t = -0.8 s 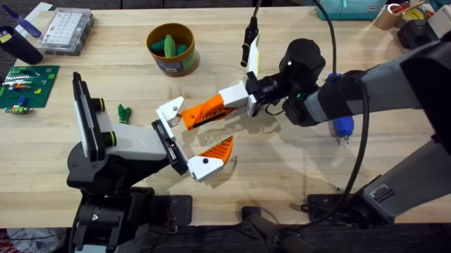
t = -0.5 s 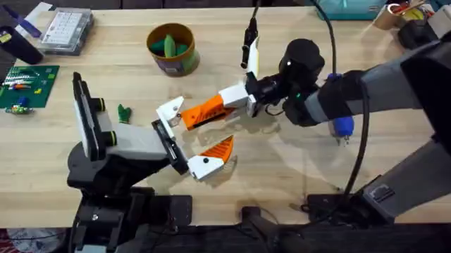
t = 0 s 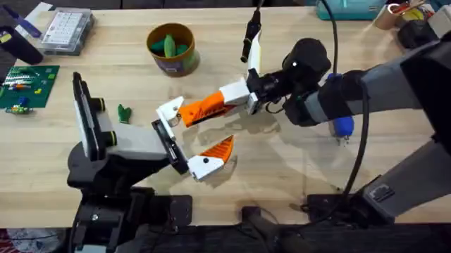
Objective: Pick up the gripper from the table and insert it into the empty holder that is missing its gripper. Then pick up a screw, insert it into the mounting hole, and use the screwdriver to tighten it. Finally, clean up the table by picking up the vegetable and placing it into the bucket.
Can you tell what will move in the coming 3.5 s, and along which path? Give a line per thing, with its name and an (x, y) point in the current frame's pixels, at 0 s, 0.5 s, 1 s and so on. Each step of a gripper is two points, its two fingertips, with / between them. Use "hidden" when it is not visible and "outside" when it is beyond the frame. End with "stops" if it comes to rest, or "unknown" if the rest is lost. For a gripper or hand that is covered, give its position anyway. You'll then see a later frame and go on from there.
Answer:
orange gripper finger piece: (204, 112) (203, 110) (193, 109) (190, 108) (186, 105) stops
left gripper: (233, 135)/(183, 98) (233, 136)/(183, 98) (232, 133)/(181, 97) (231, 130)/(180, 96) (228, 126)/(176, 95) stops
right gripper: (190, 122)/(195, 124) (189, 119)/(195, 122) (174, 118)/(182, 120) (173, 117)/(180, 119) (170, 115)/(178, 118) (170, 115)/(181, 118) (169, 115)/(184, 118) (169, 115)/(185, 118)

